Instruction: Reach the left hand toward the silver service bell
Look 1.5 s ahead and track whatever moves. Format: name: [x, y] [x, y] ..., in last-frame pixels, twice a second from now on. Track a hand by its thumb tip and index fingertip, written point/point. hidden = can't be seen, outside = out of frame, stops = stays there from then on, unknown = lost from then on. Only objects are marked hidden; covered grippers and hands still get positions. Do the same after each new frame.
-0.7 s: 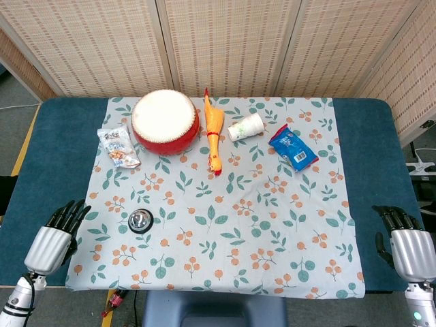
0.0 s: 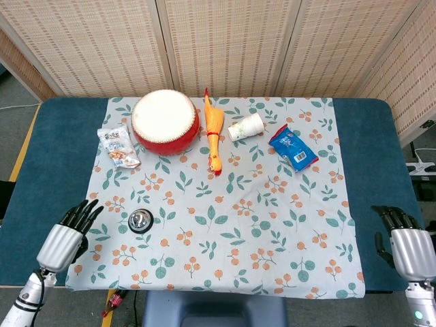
left robot hand: [85, 237]/[103, 207] [117, 226]/[135, 200] [131, 233]/[146, 207] [129, 232]/[146, 207]

